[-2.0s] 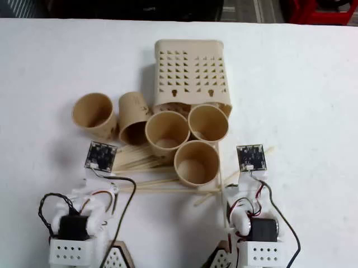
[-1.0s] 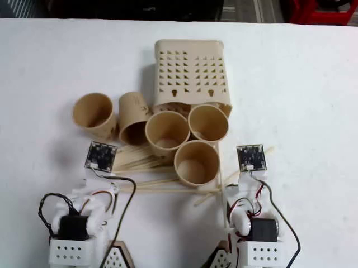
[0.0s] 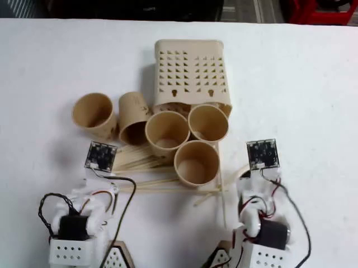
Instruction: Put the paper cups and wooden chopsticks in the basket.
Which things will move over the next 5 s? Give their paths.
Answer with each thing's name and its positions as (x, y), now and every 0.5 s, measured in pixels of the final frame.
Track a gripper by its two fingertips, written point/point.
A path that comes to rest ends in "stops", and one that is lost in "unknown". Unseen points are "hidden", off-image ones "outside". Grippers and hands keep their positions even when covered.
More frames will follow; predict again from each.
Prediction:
beige perforated basket: (191, 78) (191, 78) (191, 78) (191, 78) (187, 75) (194, 77) (209, 87) (222, 88) (234, 87) (236, 84) (236, 80)
brown paper cup: (207, 128) (207, 128) (207, 128) (200, 127) (196, 127) (199, 136) (201, 140) (200, 138) (198, 135) stops
brown paper cup: (167, 136) (167, 136) (167, 136) (161, 138) (156, 139) stops
brown paper cup: (196, 164) (196, 164) (196, 164) (196, 164) (196, 164) (199, 180) (207, 188) (212, 191) (217, 192) stops
brown paper cup: (135, 118) (135, 118) (135, 118) (134, 118) (133, 119) (136, 118) (136, 118) (140, 117) (144, 115) stops
right gripper: (252, 179)/(257, 179) (257, 163)/(263, 161) (237, 106)/(249, 99) (219, 106)/(234, 96) (219, 98)/(226, 94) (227, 88)/(233, 87) (249, 80)/(255, 80) (264, 77)/(269, 78) (274, 76)/(279, 77) (275, 71)/(282, 72) (274, 66)/(283, 67)

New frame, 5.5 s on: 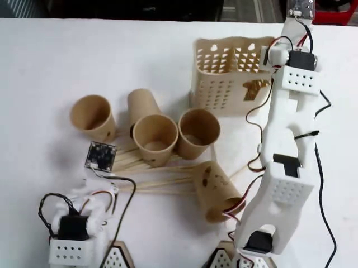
brown paper cup: (198, 133) (198, 133) (198, 133) (198, 133) (198, 137) (204, 119) (222, 90) (248, 59) (258, 56) (258, 59) (258, 59)
right gripper: (273, 60)/(284, 61) (253, 79)/(265, 79) (233, 98)/(247, 96) (213, 118)/(227, 114) (213, 128)/(219, 127) (224, 113)/(229, 112) (244, 89)/(249, 88) (267, 61)/(273, 62) (275, 54)/(289, 57) (253, 71)/(272, 69) (200, 100)/(216, 93)

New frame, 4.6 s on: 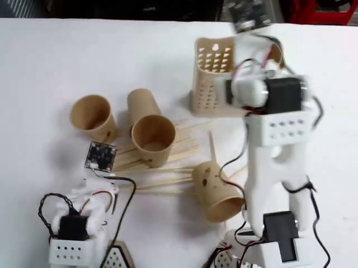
brown paper cup: (153, 141) (153, 141) (153, 141) (152, 146) (168, 103) (232, 45) (253, 41) (258, 53) stops
right gripper: (248, 75)/(267, 72) (187, 106)/(204, 98) (165, 130)/(180, 121) (167, 133)/(171, 130) (189, 93)/(194, 91) (255, 44)/(260, 44) (273, 42)/(282, 43) (273, 53)/(289, 56) (262, 88)/(277, 87) (247, 129)/(261, 123) (232, 171)/(244, 159)

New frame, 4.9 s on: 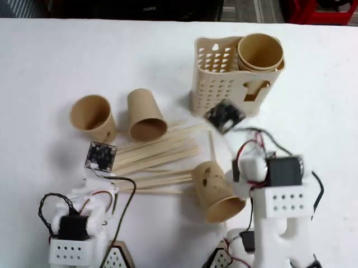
brown paper cup: (218, 192) (218, 192) (210, 195) (184, 199) (159, 194) (154, 187) (159, 181) (165, 163) (170, 154) (177, 152) (184, 143)
left gripper: (98, 180)/(103, 181) (98, 180)/(103, 181) (98, 180)/(103, 181) (98, 180)/(103, 181) (98, 180)/(103, 181) (95, 180)/(100, 181) (91, 180)/(95, 180) stops
right gripper: (235, 162)/(248, 151) (224, 190)/(232, 174) (217, 196)/(221, 178) (197, 199)/(201, 179) (172, 203)/(178, 182) (158, 210)/(162, 190) (154, 202)/(159, 186) (165, 177)/(171, 165) (172, 167)/(179, 158) (182, 156)/(187, 150) (193, 136)/(197, 132)

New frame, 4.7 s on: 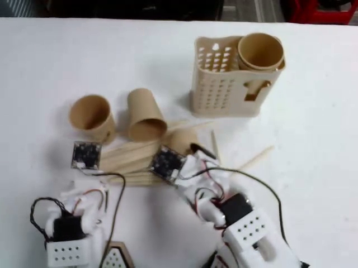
brown paper cup: (181, 152) (185, 136) (189, 121) (222, 80) (254, 33) (261, 30) (261, 40) (261, 52) stops
left gripper: (91, 180)/(95, 180) (91, 180)/(95, 180) (91, 180)/(95, 180) (87, 176)/(91, 177) (66, 148)/(70, 148) (55, 140)/(67, 140) (48, 137)/(69, 138) (58, 125)/(80, 129) (87, 110)/(105, 118) (96, 111)/(113, 119) (105, 112)/(120, 121)
right gripper: (186, 149)/(191, 145) (197, 127)/(202, 123) (209, 105)/(213, 101) (244, 63)/(252, 61) (277, 21)/(283, 21) (281, 27)/(287, 27) (278, 41)/(286, 43) (277, 48)/(295, 52) (272, 69)/(289, 71) (260, 98)/(276, 97) (248, 127)/(263, 123)

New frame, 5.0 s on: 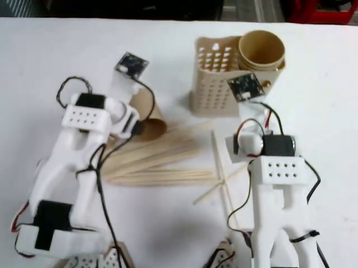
brown paper cup: hidden hidden hidden hidden (94, 77) (143, 44) (218, 28) (256, 40) (256, 39) (260, 40) (264, 42)
brown paper cup: (145, 115) (143, 115) (142, 115) (140, 115) (138, 115) (138, 114) hidden (138, 114) stops
left gripper: (105, 112)/(120, 121) (107, 113)/(117, 119) (110, 114)/(114, 117) (109, 100)/(113, 102) (108, 85)/(113, 88) (161, 46)/(166, 49) (238, 32)/(242, 36) (276, 50)/(279, 55) (273, 43)/(276, 47) (272, 34)/(279, 46) (273, 26)/(284, 46)
right gripper: (248, 127)/(263, 123) (244, 135)/(259, 131) (241, 143)/(254, 139) (231, 148)/(245, 143) (222, 154)/(236, 148) (207, 164)/(219, 156) stops

